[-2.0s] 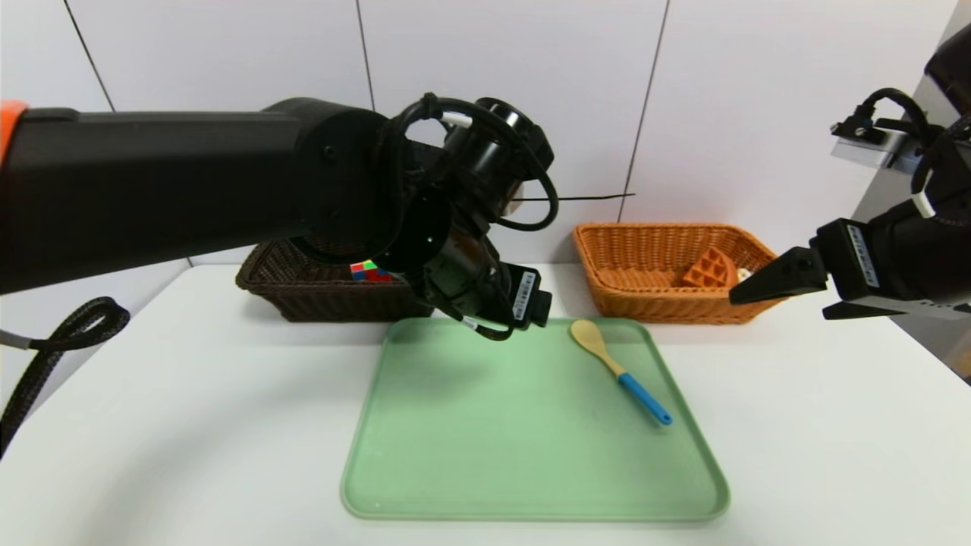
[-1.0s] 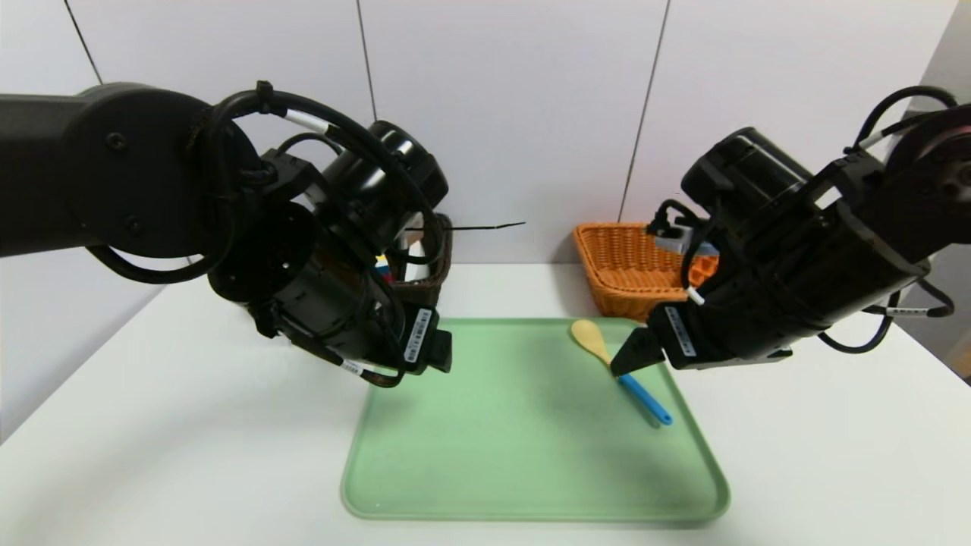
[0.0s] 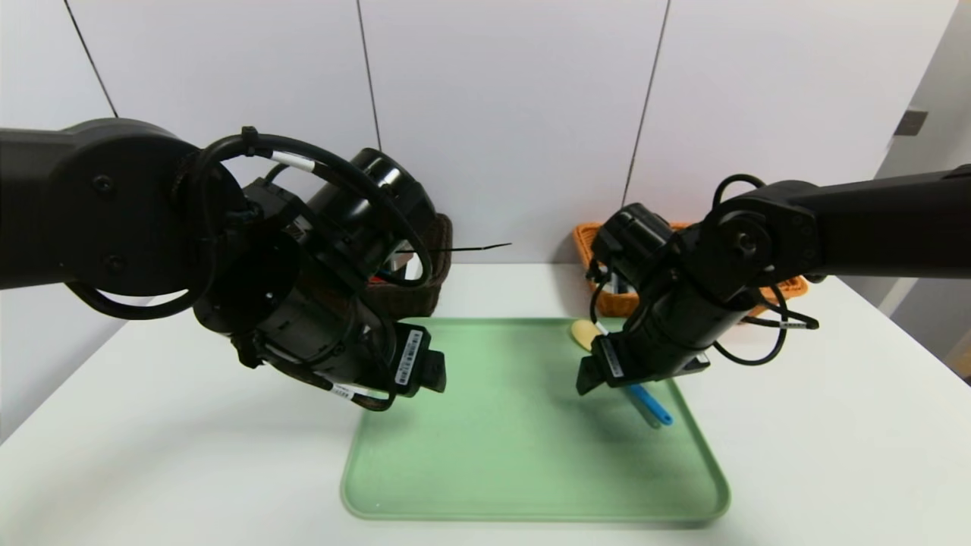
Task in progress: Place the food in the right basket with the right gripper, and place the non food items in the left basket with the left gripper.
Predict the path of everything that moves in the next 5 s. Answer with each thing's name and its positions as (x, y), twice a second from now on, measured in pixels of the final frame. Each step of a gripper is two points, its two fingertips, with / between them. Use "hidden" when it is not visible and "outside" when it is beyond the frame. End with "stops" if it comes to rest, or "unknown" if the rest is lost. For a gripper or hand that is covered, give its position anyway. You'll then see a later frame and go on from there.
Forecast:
wooden spoon with blue handle: (619, 372) (619, 372) (617, 372) (605, 372) (605, 365) (596, 299) (545, 203) (478, 173) (432, 173) (405, 185) (403, 212)
robot's left gripper: (354, 363)/(440, 380) (353, 364)/(439, 381) (353, 363)/(439, 380) (352, 362)/(439, 379) (347, 358)/(435, 374) (294, 330)/(385, 336) (273, 328)/(367, 331) (261, 336)/(356, 338) (254, 347)/(350, 351) (246, 350)/(343, 355) (257, 349)/(351, 353)
robot's right gripper: (584, 385)/(652, 369) (583, 394)/(651, 376) (589, 396)/(642, 382) (613, 390)/(619, 388) (614, 385)/(620, 383) (607, 325)/(614, 324) (553, 235)/(560, 235) (479, 203)/(485, 202) (441, 195)/(446, 194) (418, 219)/(423, 216) (410, 234)/(426, 225)

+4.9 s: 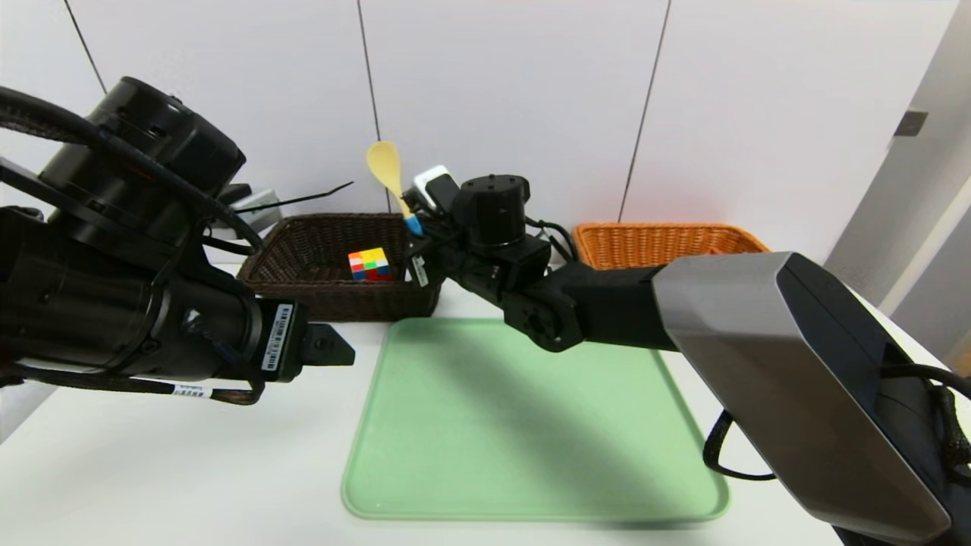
wooden spoon with blue handle: (402, 199) (406, 247) stops
flat white object: (416, 264) (397, 272) stops
robot's left gripper: (252, 349)/(348, 353) (256, 349)/(351, 353) (241, 342)/(337, 345) (252, 319)/(347, 319) (220, 313)/(317, 313) (72, 340)/(178, 348) outside/(19, 406) outside outside outside outside
robot's right gripper: (415, 229)/(421, 226) (400, 238)/(437, 218) (416, 201)/(470, 178) (469, 187)/(534, 177) (563, 222)/(641, 213) (779, 277)/(877, 261) outside outside outside stops

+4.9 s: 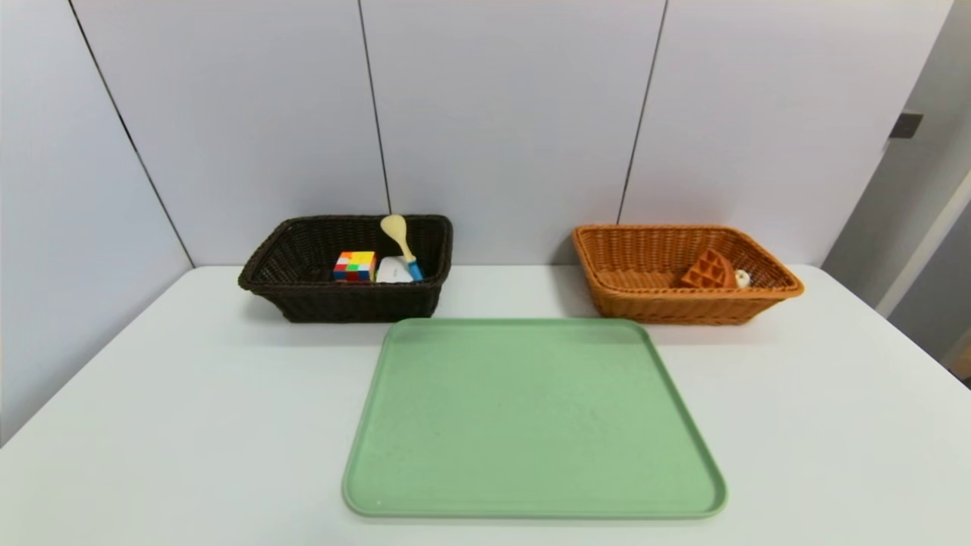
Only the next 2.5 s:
robot's right gripper: outside outside outside outside/(908, 420) outside outside

